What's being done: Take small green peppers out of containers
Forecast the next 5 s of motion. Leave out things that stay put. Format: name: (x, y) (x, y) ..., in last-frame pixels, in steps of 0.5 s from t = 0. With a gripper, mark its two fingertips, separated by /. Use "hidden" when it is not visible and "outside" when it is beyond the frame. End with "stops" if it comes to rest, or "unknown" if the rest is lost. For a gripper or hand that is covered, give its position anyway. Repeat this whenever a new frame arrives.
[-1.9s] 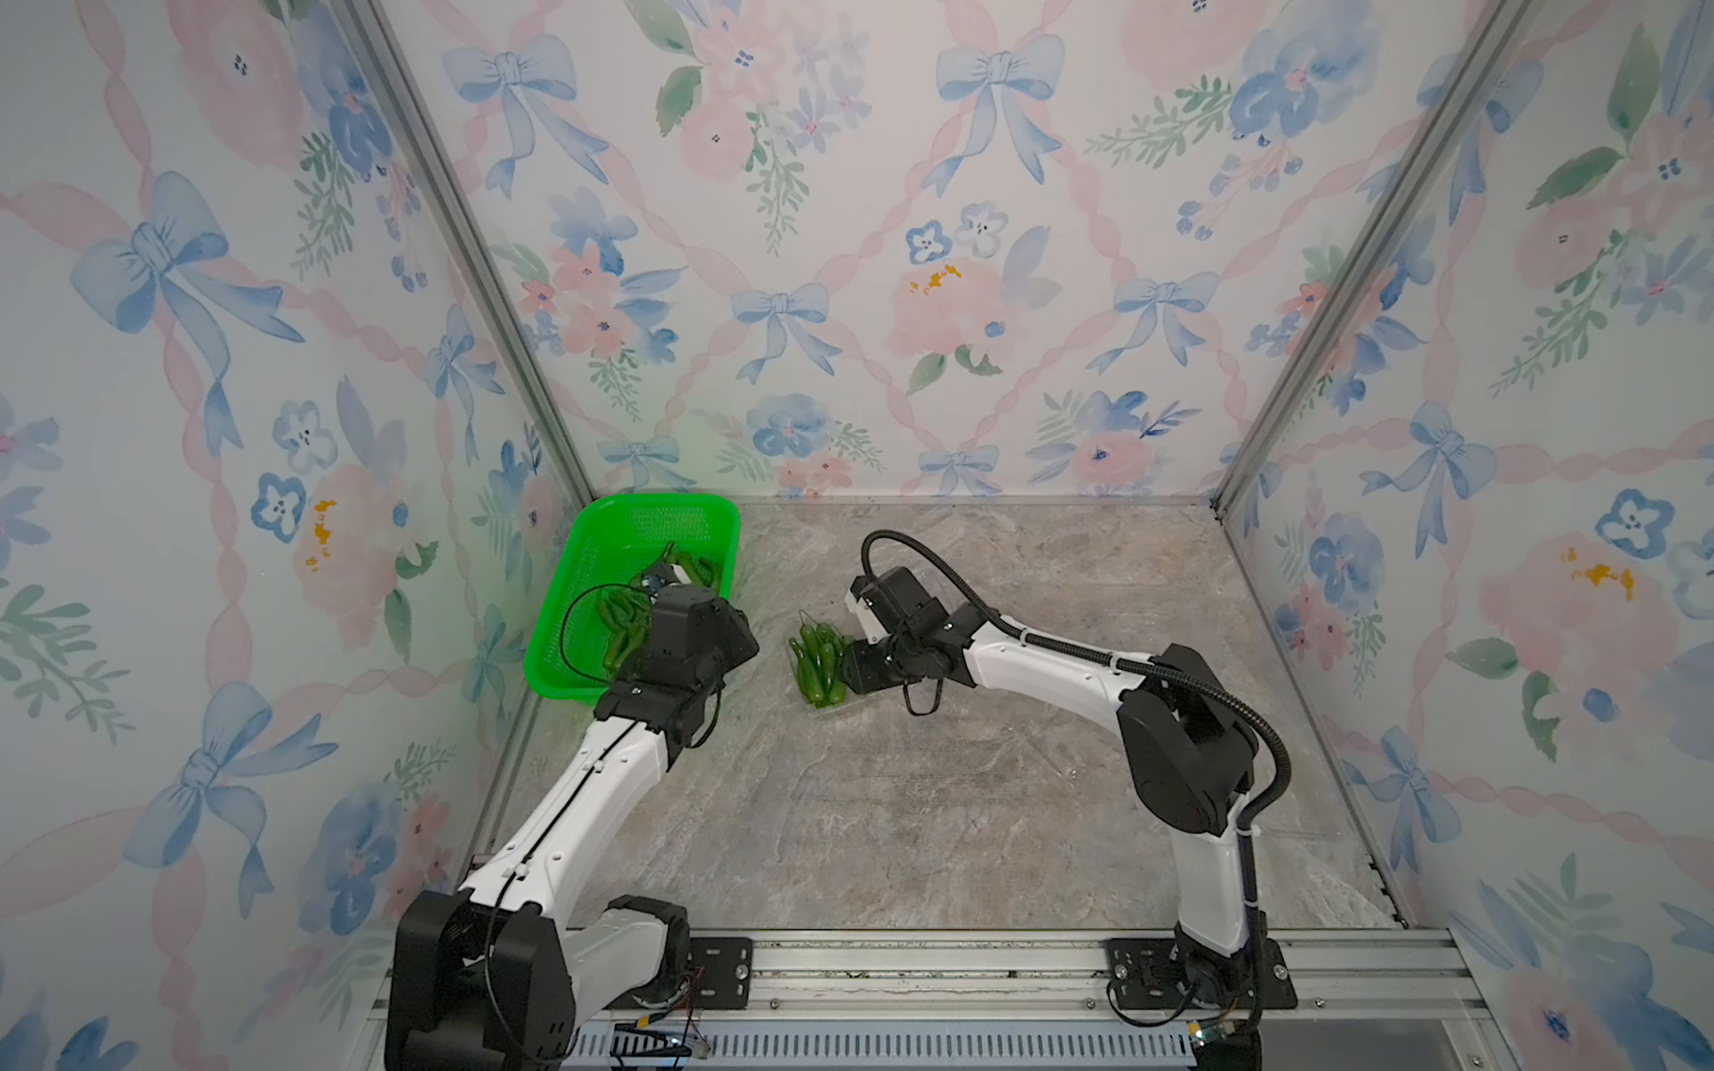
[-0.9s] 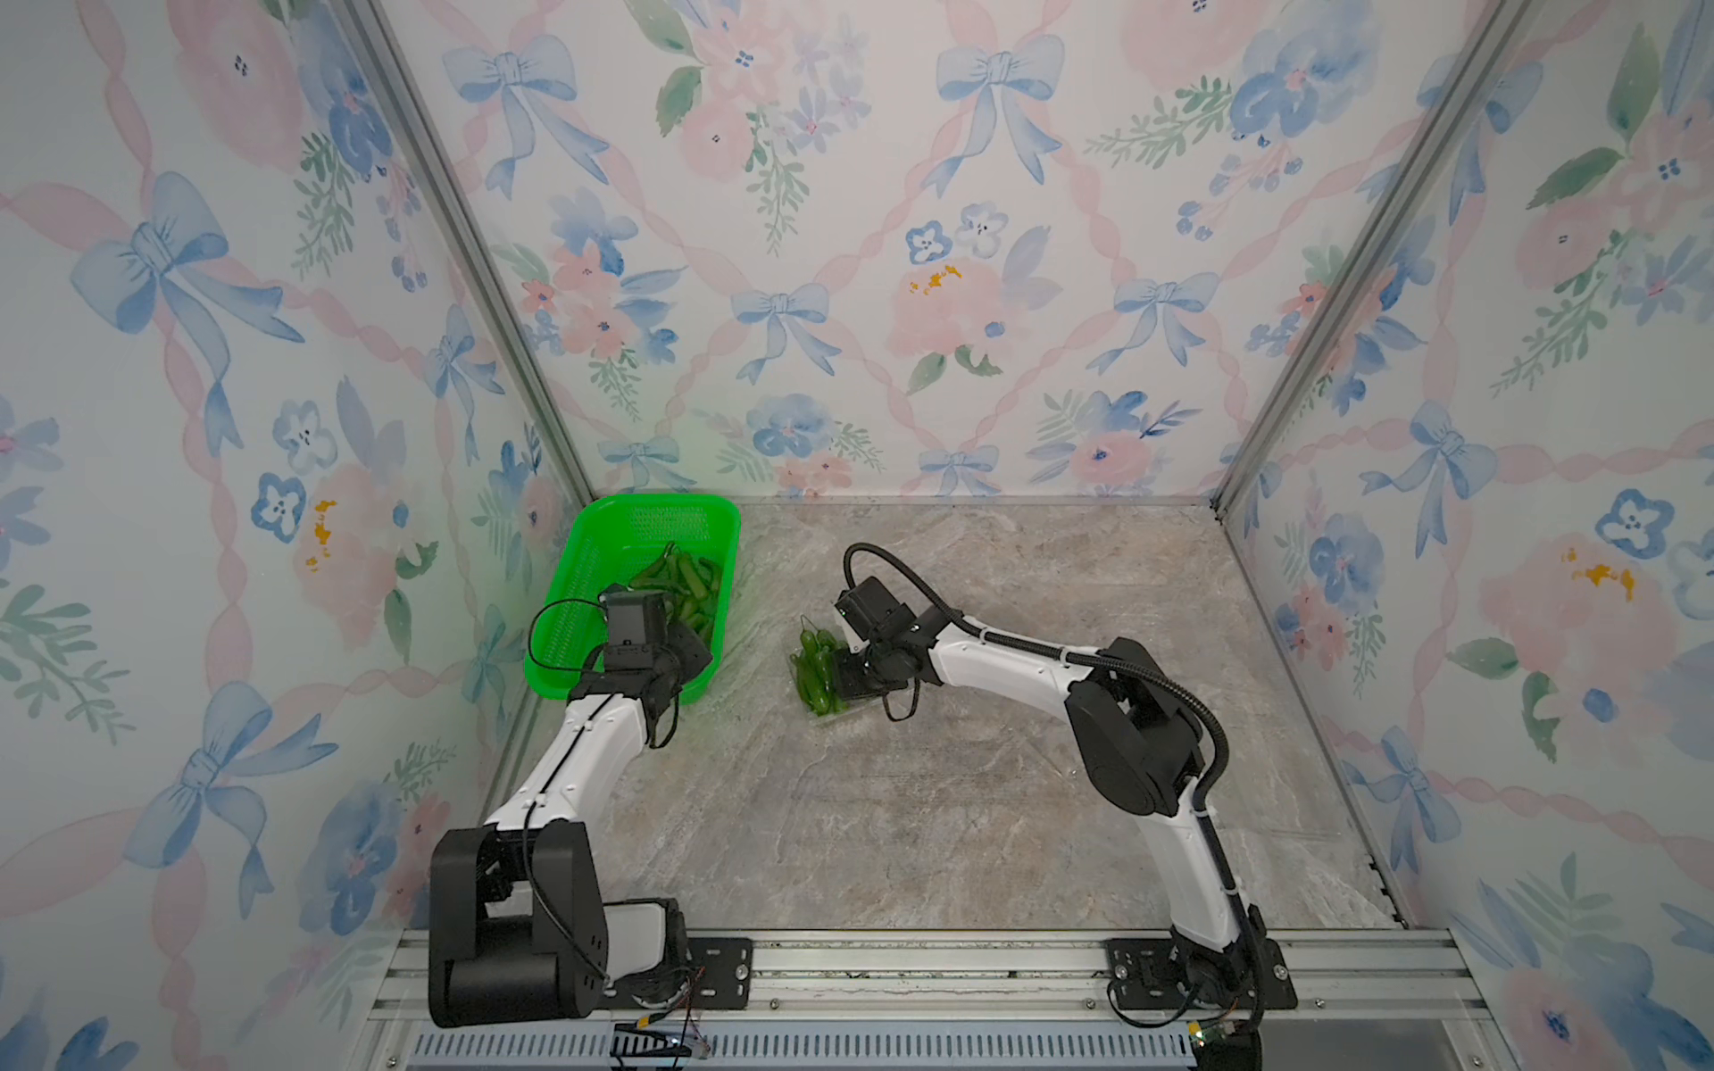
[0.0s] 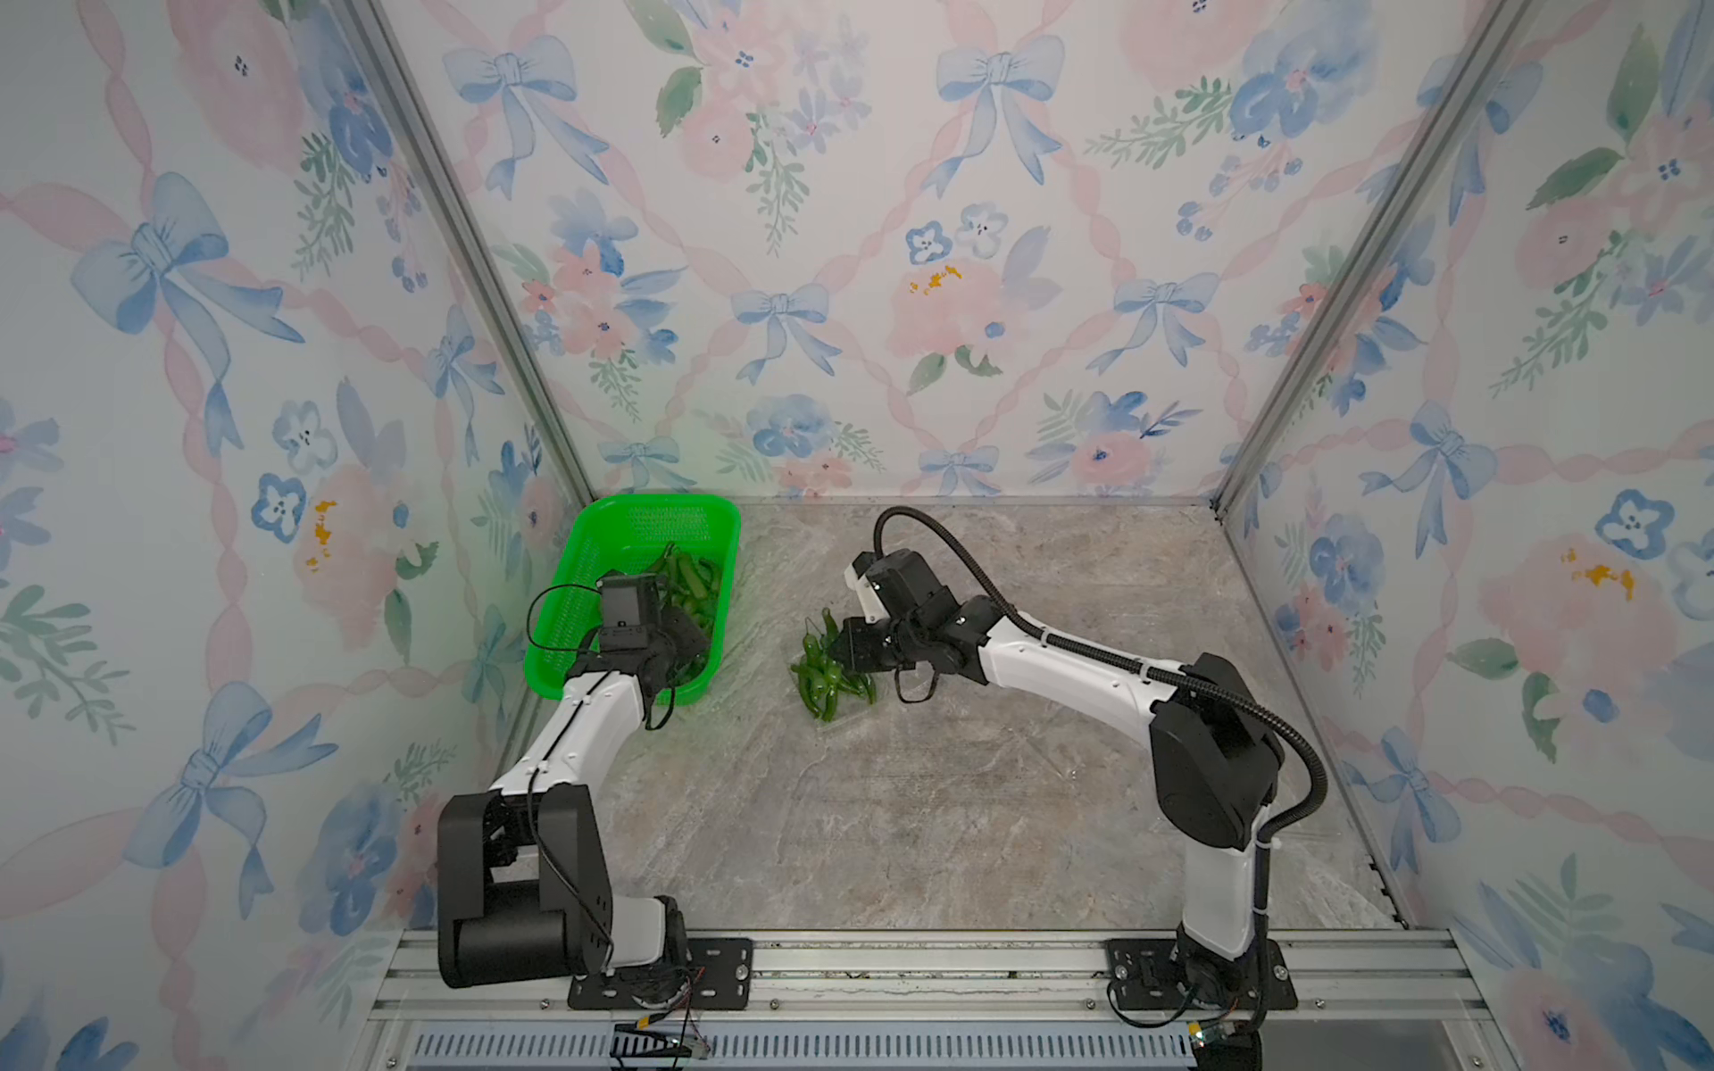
small green pepper: (830, 637) (796, 597) (733, 575) (693, 608) stops
robot's left gripper: (674, 644)/(694, 628) (658, 642)/(677, 625) (618, 641)/(634, 621) (641, 681)/(655, 661) (742, 628)/(765, 615) (819, 676)/(844, 668) (815, 684)/(839, 678) (819, 676)/(841, 671) (820, 676)/(837, 672) (824, 677)/(834, 674) (825, 652)/(836, 649)
robot's right gripper: (833, 649)/(838, 649) (810, 616)/(815, 617) (718, 562)/(722, 563) (684, 618)/(704, 623) (742, 611)/(771, 609) (940, 618)/(973, 624) stops

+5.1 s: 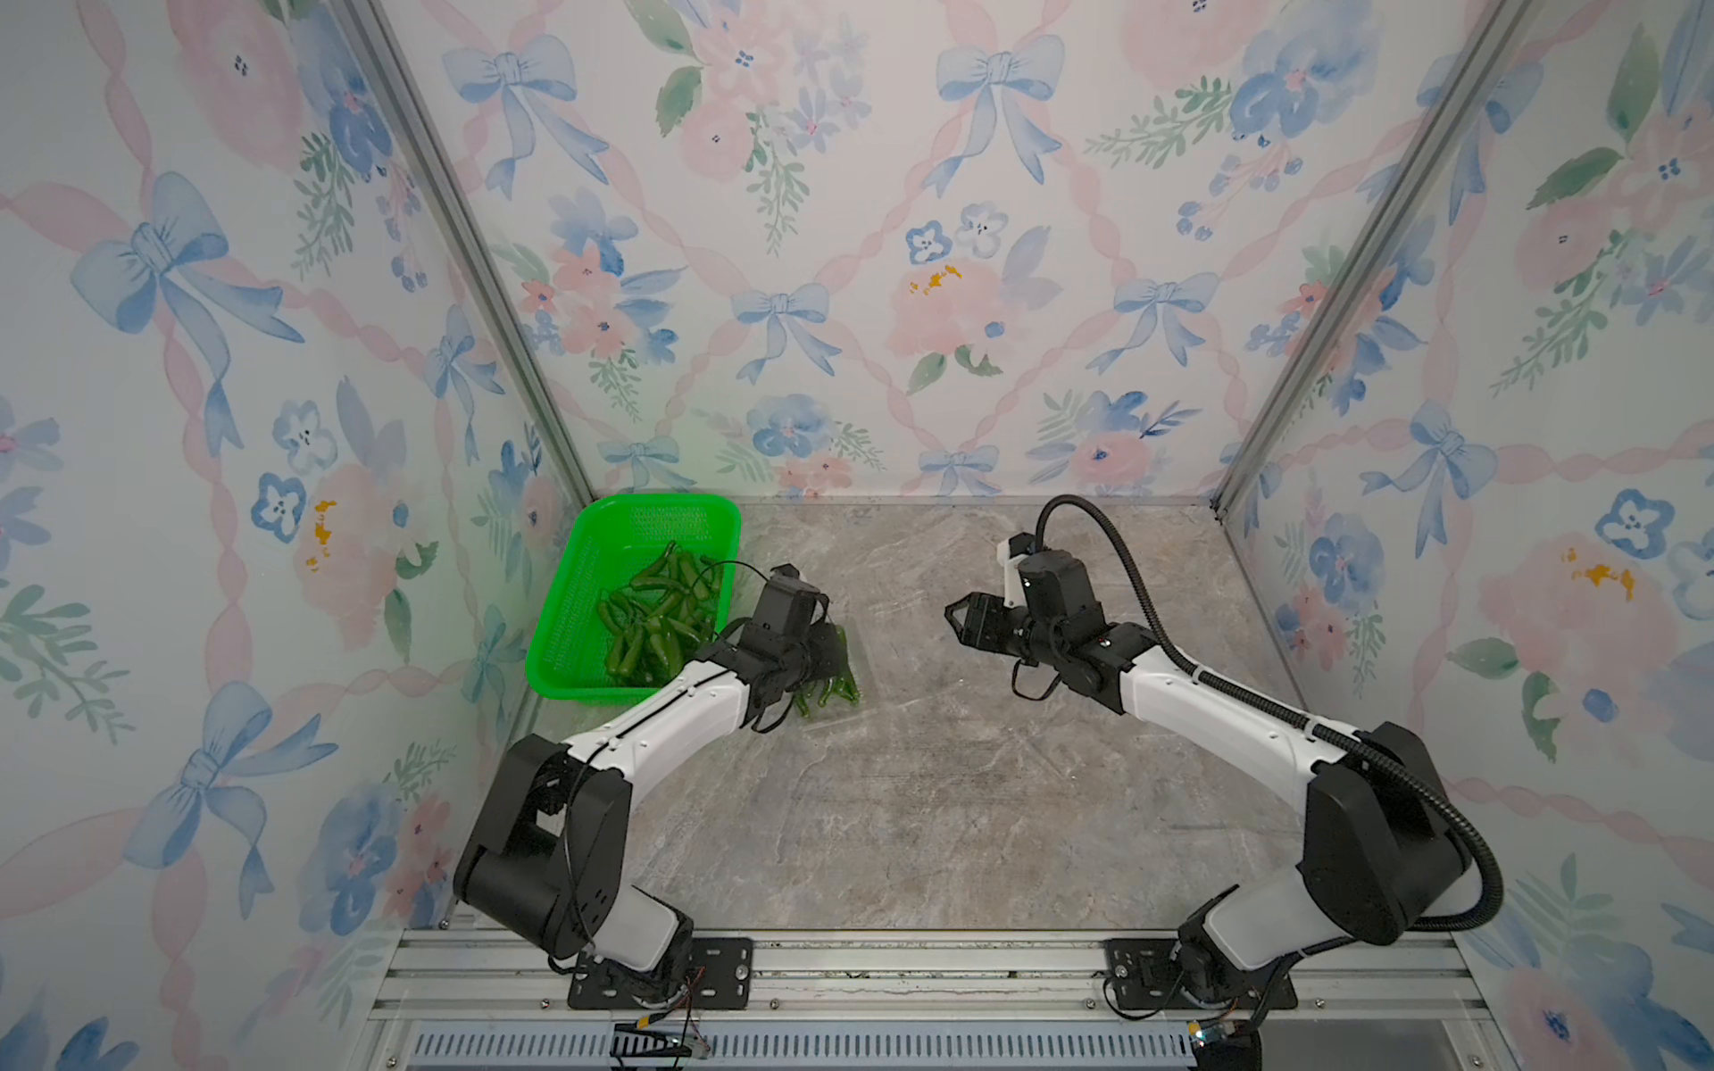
small green pepper: (819, 669) (782, 624) (661, 619) hidden hidden (656, 632) stops
robot's left gripper: (824, 650)/(834, 647) (765, 618)/(775, 614) (643, 608)/(652, 600) (614, 646)/(632, 629) (692, 594)/(720, 580) (802, 633)/(832, 627) (804, 653)/(833, 648) (807, 647)/(834, 642) (804, 650)/(827, 646) (810, 649)/(822, 647) (812, 631)/(824, 629)
robot's right gripper: (947, 612)/(978, 618) (932, 604)/(963, 610) (893, 612)/(924, 614) (850, 631)/(879, 630) (847, 635)/(877, 634) (916, 603)/(948, 604) (935, 623)/(968, 625) stops

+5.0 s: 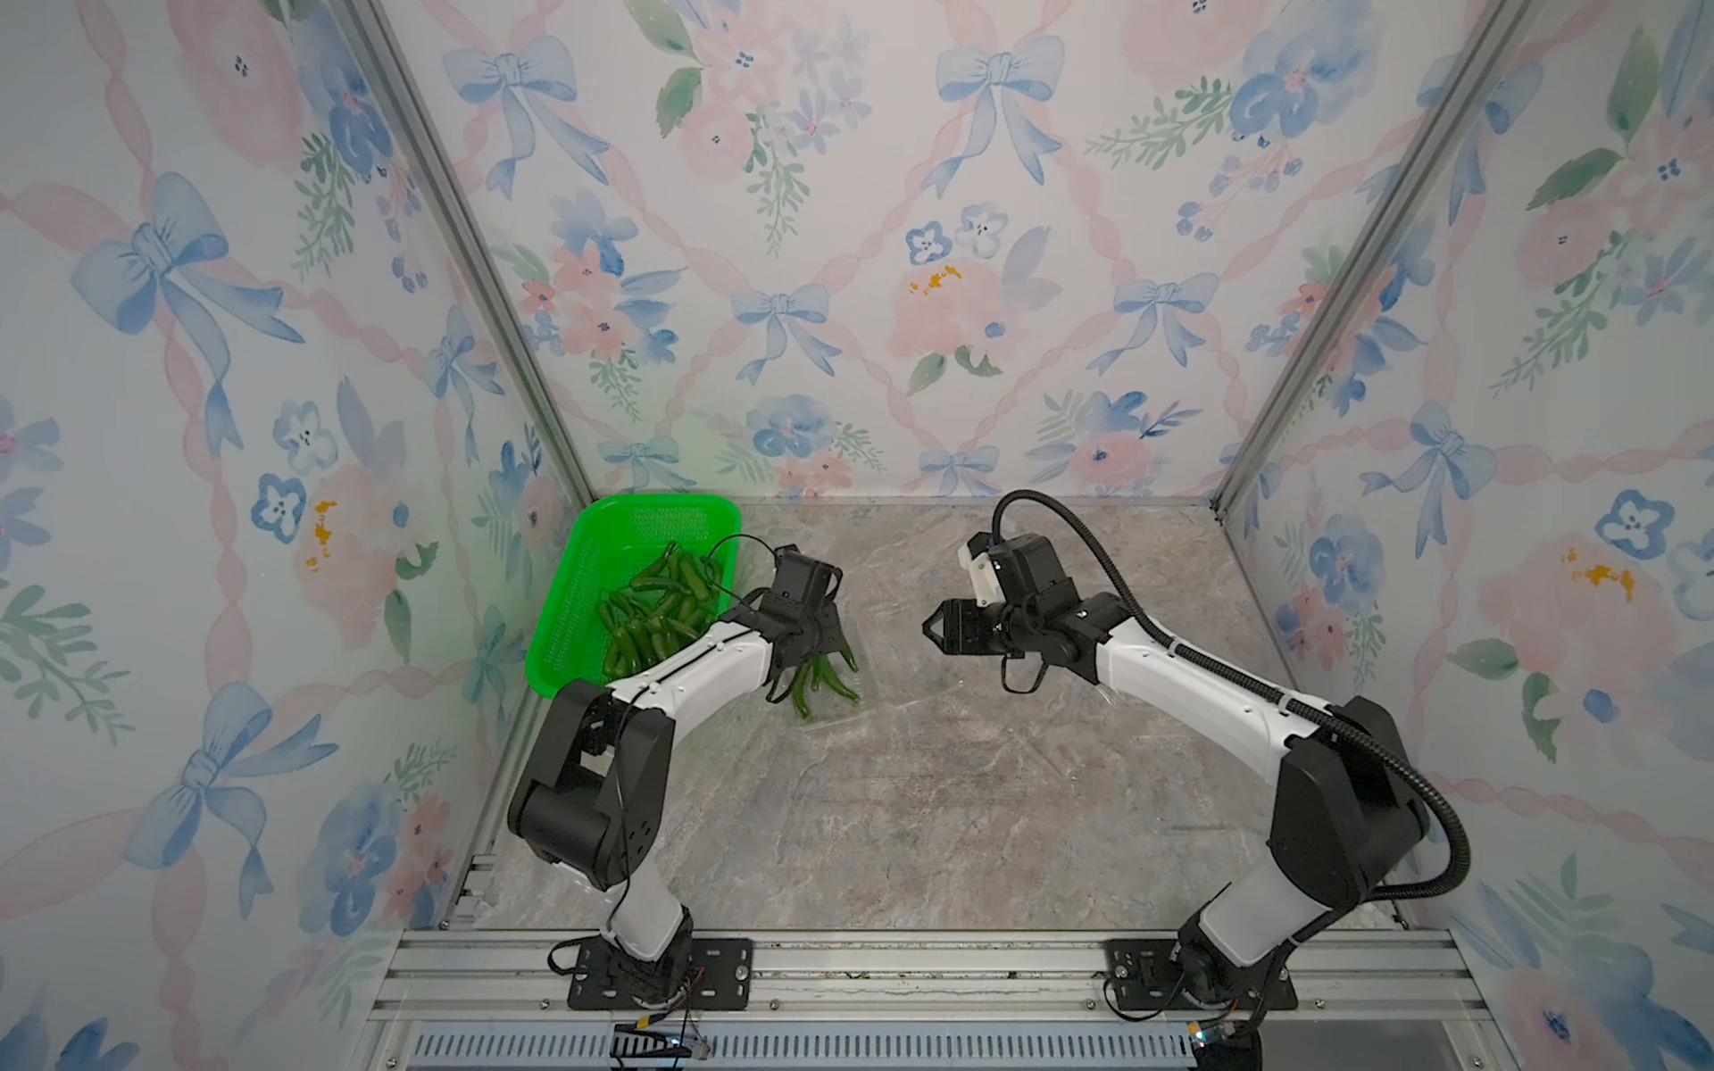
small green pepper: (841, 645) (728, 581) (645, 632) (645, 637) hidden hidden (645, 637) stops
robot's left gripper: (812, 631)/(824, 629) (700, 571)/(712, 565) (616, 628)/(626, 620) (615, 644)/(641, 622) (687, 606)/(722, 591) (808, 665)/(840, 661) (820, 673)/(851, 666) (819, 681)/(846, 674) (827, 672)/(837, 669) (794, 614)/(805, 610) (634, 561)/(644, 554)
robot's right gripper: (925, 628)/(957, 628) (872, 607)/(903, 604) (806, 639)/(836, 634) (805, 649)/(835, 644) (832, 661)/(863, 655) (946, 617)/(979, 619) (970, 620)/(1003, 624) (966, 616)/(998, 620) (967, 616)/(999, 619) (942, 594)/(972, 597) (922, 595)/(952, 596)

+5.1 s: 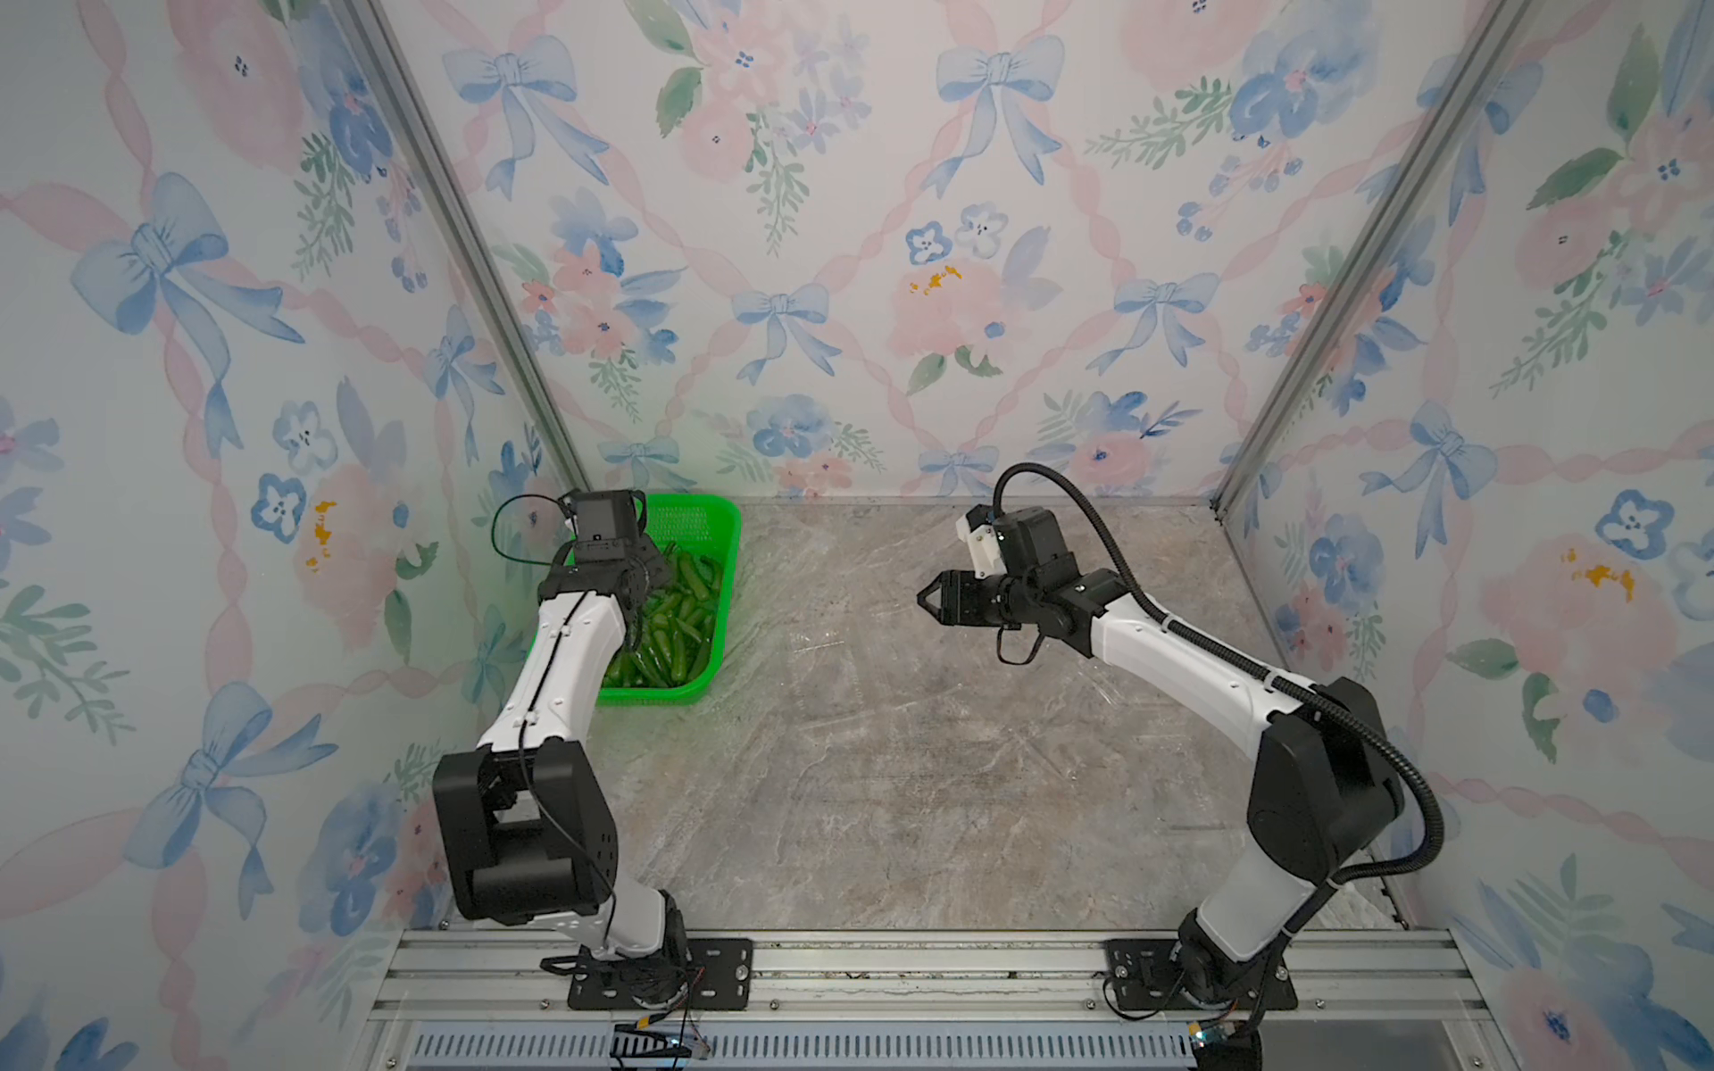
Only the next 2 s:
robot's left gripper: (629, 574)/(639, 567) (627, 602)/(657, 584) (613, 599)/(652, 580) (640, 657)/(705, 640) (653, 651)/(719, 639)
robot's right gripper: (919, 599)/(949, 600) (902, 609)/(950, 607) (1000, 588)/(1066, 585) (1078, 648)/(1146, 641) (1116, 653)/(1183, 656)

